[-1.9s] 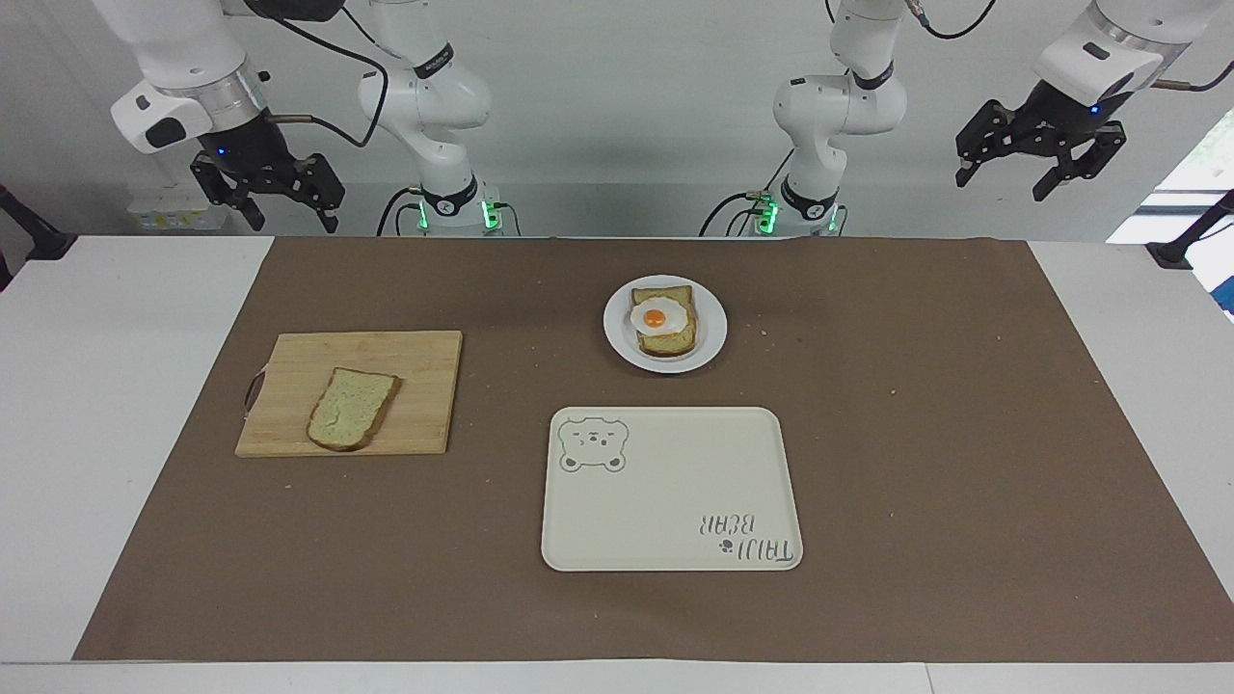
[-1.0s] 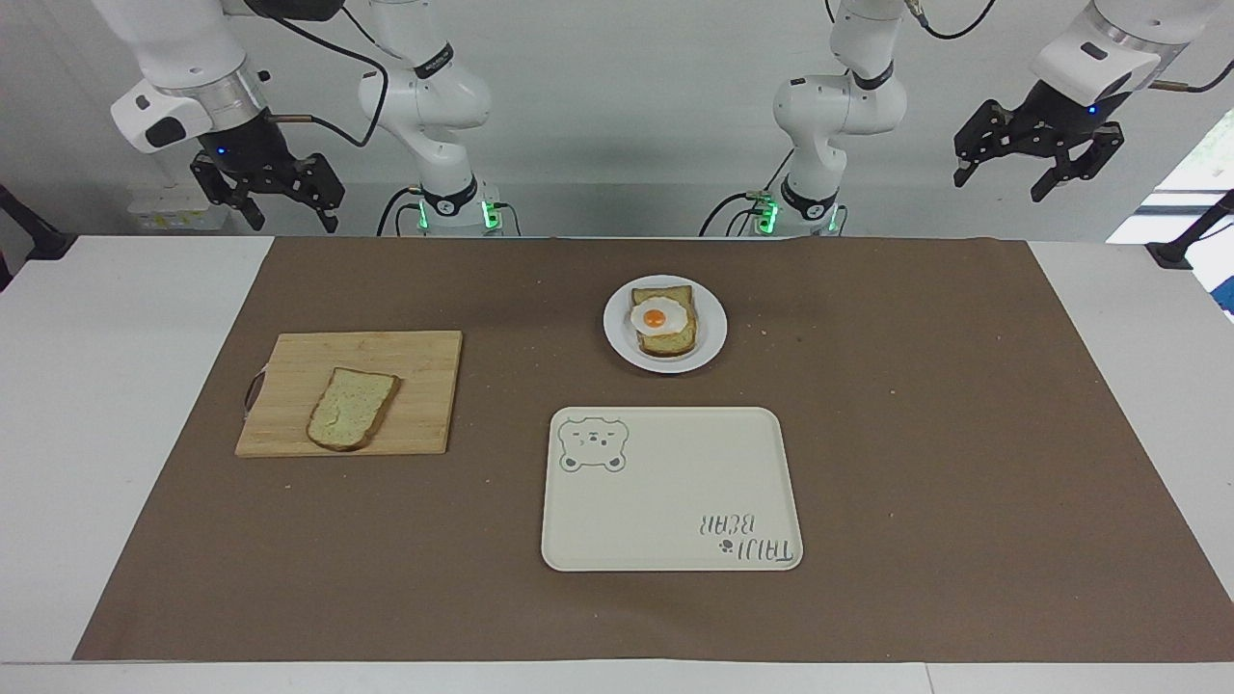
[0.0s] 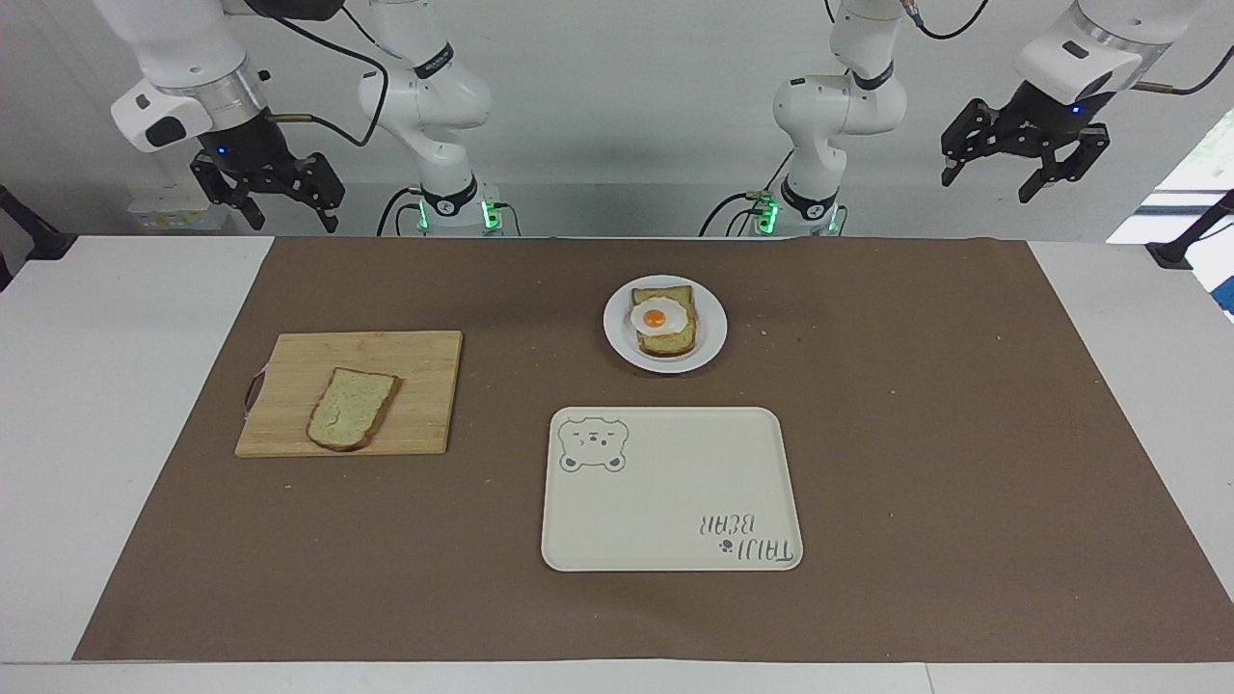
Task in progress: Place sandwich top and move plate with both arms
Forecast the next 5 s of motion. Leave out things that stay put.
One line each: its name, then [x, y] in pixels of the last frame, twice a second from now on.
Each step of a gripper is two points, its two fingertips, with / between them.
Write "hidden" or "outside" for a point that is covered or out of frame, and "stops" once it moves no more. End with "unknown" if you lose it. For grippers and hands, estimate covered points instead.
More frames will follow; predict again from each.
robot's left gripper: [950, 180]/[1022, 195] [921, 178]/[993, 196] stops
robot's right gripper: [261, 224]/[330, 227] [261, 224]/[330, 227] [261, 224]/[330, 227] [262, 224]/[330, 227] [261, 224]/[329, 227] [261, 224]/[329, 227] [274, 247]/[339, 250] [304, 323]/[363, 326] [308, 379]/[362, 384] [305, 397]/[350, 407] [313, 398]/[356, 409]

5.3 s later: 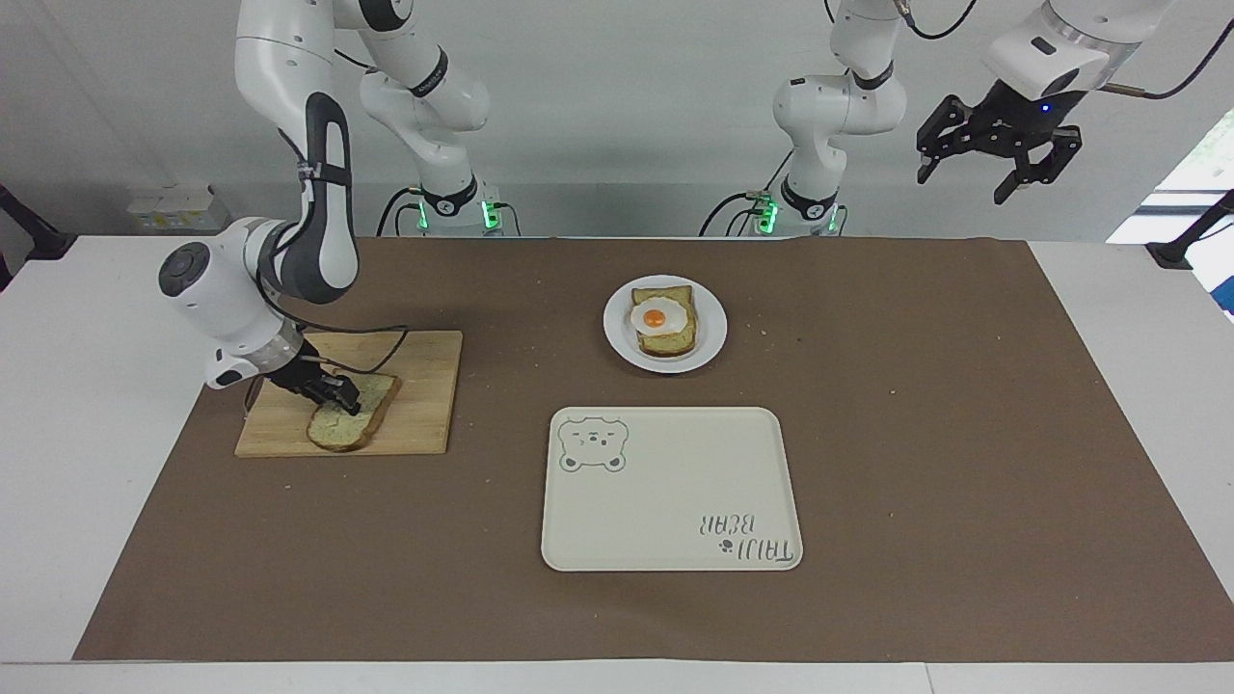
plain bread slice: [353, 409] [355, 410] [369, 414] [379, 381] [440, 352] [548, 339] [627, 328] [660, 323] stops
robot's left gripper: [925, 178]/[997, 197] [925, 179]/[997, 197] [925, 179]/[997, 197] [925, 179]/[997, 197] [924, 178]/[995, 197] [920, 177]/[991, 196] [914, 174]/[984, 193] [910, 173]/[980, 193] [909, 173]/[980, 193] [879, 168]/[948, 191] [883, 172]/[952, 194]
robot's right gripper: [325, 402]/[354, 409] [329, 403]/[350, 408] [341, 407]/[344, 407] [345, 379]/[348, 379] [406, 347]/[410, 346] [524, 337]/[528, 337] [615, 320]/[619, 319] [633, 310]/[637, 309] [647, 317]/[650, 316] [634, 324]/[649, 322] [547, 370]/[599, 365]

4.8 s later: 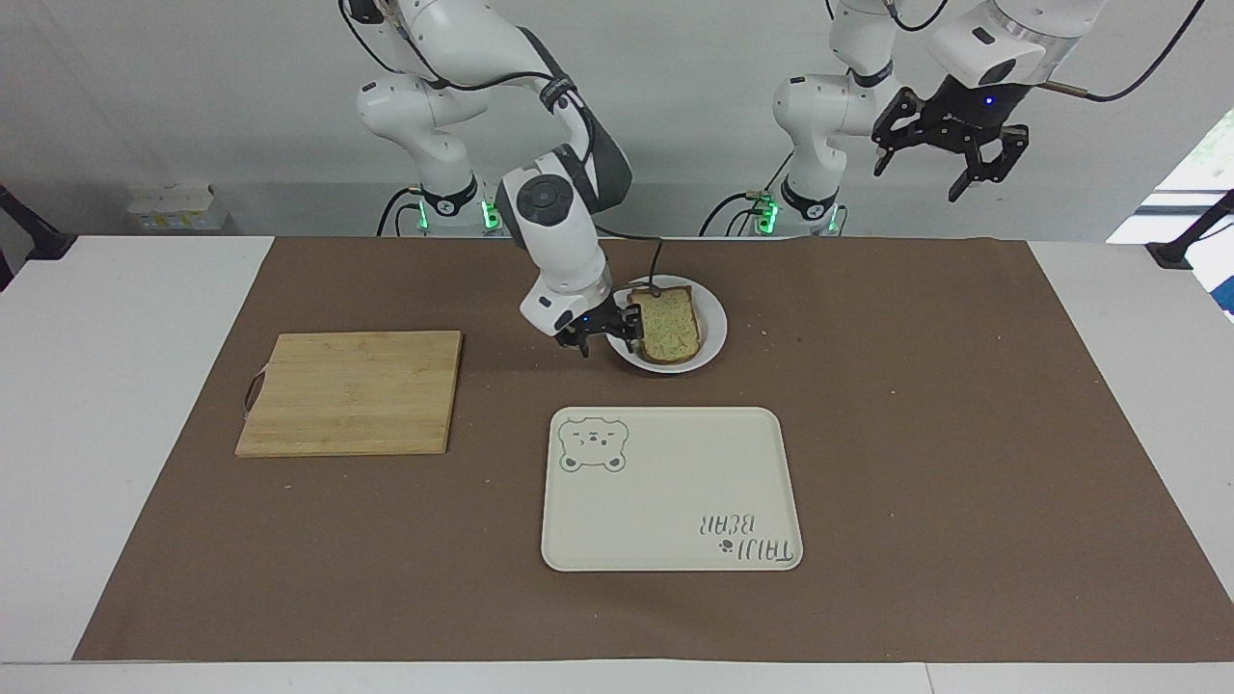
plain bread slice: [667, 324] [666, 324] [665, 324] [665, 324] [665, 324] [665, 324] [664, 324] [662, 324] [660, 325] [684, 367] [700, 437]
round white plate: [665, 324] [665, 324] [665, 324] [665, 324] [665, 324] [665, 324] [664, 324] [660, 324] [659, 324] [688, 362] [704, 431]
bread slice with egg topping: [663, 320] [663, 320] [663, 320] [663, 320] [663, 320] [663, 320] [662, 320] [660, 320] [658, 320] [686, 357] [702, 426]
robot's left gripper: [882, 171]/[951, 194] [891, 173]/[961, 195] [888, 181]/[954, 204] [851, 258]/[896, 279] [808, 295]/[837, 309] [752, 316]/[770, 324] [716, 326]/[734, 332] [710, 322]/[717, 324] [711, 318]/[714, 319] [749, 349]/[750, 349] [768, 415]/[770, 416]
robot's right gripper: [576, 358]/[620, 354] [487, 377]/[542, 377] [420, 346]/[480, 350] [338, 279]/[402, 283] [293, 233]/[359, 238] [281, 222]/[348, 226] stops

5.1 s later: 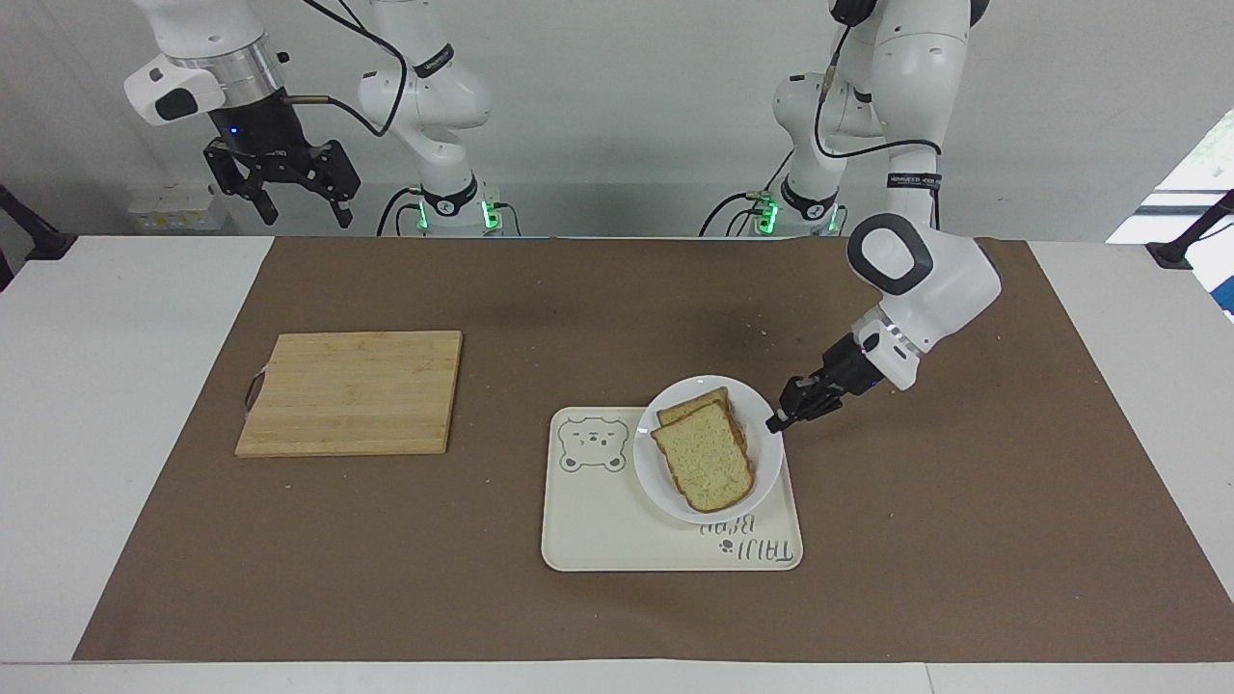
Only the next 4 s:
plain bread slice: [704, 455] [675, 482] stops
round white plate: [708, 449] [679, 478] stops
bread slice with egg topping: [706, 443] [677, 473] stops
robot's left gripper: [771, 432]/[772, 433] [742, 464]/[747, 465] [778, 453]/[816, 460] [885, 371]/[946, 384] [967, 273]/[1038, 285] [1005, 189]/[1082, 200] [1018, 180]/[1092, 189] stops

